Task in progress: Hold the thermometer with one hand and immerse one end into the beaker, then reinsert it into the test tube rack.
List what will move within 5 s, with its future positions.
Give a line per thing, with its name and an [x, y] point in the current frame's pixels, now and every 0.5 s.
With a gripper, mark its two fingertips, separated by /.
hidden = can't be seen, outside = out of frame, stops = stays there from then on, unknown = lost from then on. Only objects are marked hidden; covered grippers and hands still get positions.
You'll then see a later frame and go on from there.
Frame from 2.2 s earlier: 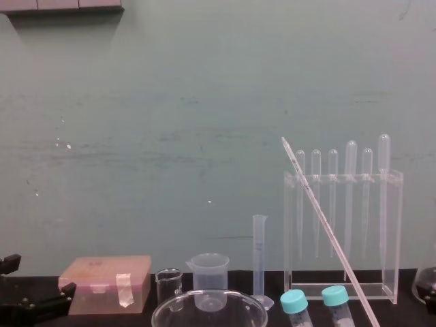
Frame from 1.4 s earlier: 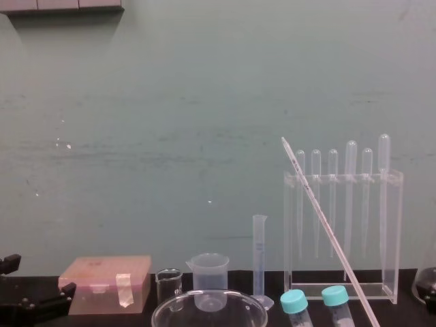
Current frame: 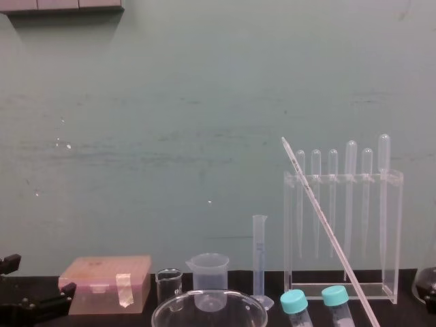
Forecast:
glass thermometer: [343, 260] [343, 260] [343, 260] [343, 260] [343, 260] [343, 260] [343, 260] [344, 256] [360, 223] [323, 163] [273, 98]
right gripper: [420, 291]/[435, 278] [409, 230]/[434, 227] [349, 206]/[380, 201] [292, 202]/[329, 191] [272, 205]/[312, 193] [277, 204]/[305, 195] [287, 200]/[297, 197] [291, 196]/[297, 193] [316, 149]/[322, 148] [289, 88]/[294, 87] [248, 25]/[253, 25]

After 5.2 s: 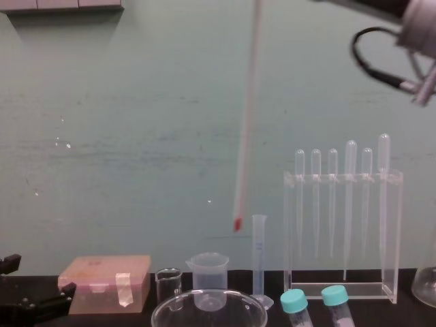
glass thermometer: [253, 72] [193, 155] [196, 203] [197, 232] [195, 232] [195, 234] stops
right gripper: [232, 0]/[236, 0] [156, 69]/[161, 71] [157, 120]/[163, 121] [157, 151]/[163, 151] [155, 152]/[161, 152] [155, 154]/[161, 154] [157, 155]/[162, 155] [156, 155]/[162, 155] [154, 155]/[160, 155] [154, 156]/[159, 156] [153, 158]/[159, 158]

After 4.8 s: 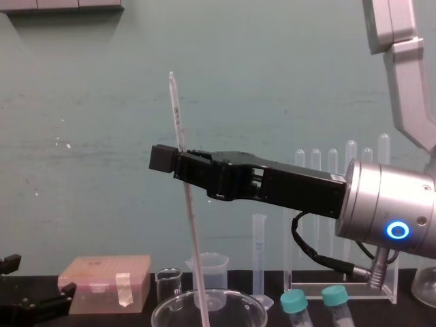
glass thermometer: [195, 236] [195, 238] [195, 239] [195, 240] [198, 240] [198, 240] [198, 240] [198, 240] [198, 239] [199, 238] [234, 160]
right gripper: [153, 157]/[159, 157] [153, 160]/[159, 160] [153, 161]/[159, 161] [154, 162]/[159, 162] [155, 163]/[161, 163] [155, 163]/[161, 163] [156, 162]/[162, 162] [157, 161]/[163, 161] [157, 160]/[163, 160] [157, 159]/[163, 159] [198, 99]/[204, 99]

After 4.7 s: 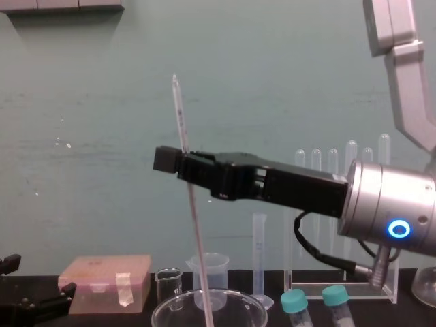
glass thermometer: [199, 238] [257, 108] [348, 55] [401, 142] [402, 178] [383, 207] [377, 232] [372, 246] [341, 260] stops
right gripper: [157, 159]/[163, 159] [225, 60]/[231, 60] [323, 0]/[328, 0] [375, 48]/[381, 50] [371, 87]/[377, 89] [349, 125]/[354, 126] [338, 159]/[344, 159] [334, 174]/[341, 173] [329, 177]/[342, 173] [321, 177]/[346, 170] [410, 244]/[435, 247]

